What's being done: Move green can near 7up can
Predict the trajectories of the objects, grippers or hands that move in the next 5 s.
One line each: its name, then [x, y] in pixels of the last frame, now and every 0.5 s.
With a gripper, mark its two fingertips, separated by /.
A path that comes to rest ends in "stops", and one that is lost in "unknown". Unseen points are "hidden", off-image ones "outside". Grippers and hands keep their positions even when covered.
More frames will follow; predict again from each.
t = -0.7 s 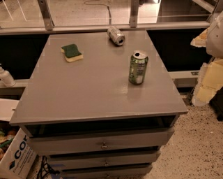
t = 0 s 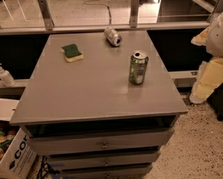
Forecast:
green soda can: [138, 68] [139, 68] [139, 68] [139, 68] [138, 68] [138, 67] [139, 66] [139, 65] [138, 65] [138, 62] [141, 53]
robot gripper with yellow fingers: [193, 100]/[192, 42] [182, 97]/[186, 47] [170, 94]/[180, 52] [159, 92]/[168, 54] [148, 90]/[156, 56] [139, 87]/[146, 58] [134, 82]/[141, 59] [130, 77]/[136, 61] [128, 75]/[134, 61] [128, 71]/[134, 58] [130, 62]/[137, 50]

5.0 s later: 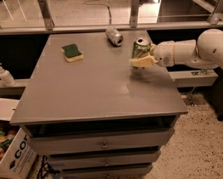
green soda can: [141, 53] [141, 39] [137, 30] [134, 26] [132, 29] [132, 32] [132, 32] [131, 33] [131, 33] stops
robot gripper with yellow fingers: [130, 62]/[137, 50] [130, 46]/[136, 36] [128, 37]/[133, 28] [125, 33]/[130, 25] [124, 35]/[129, 27] [124, 38]/[129, 30] [124, 39]/[129, 30] [124, 40]/[129, 30] [123, 42]/[130, 28] [124, 44]/[132, 27] [126, 44]/[138, 26]

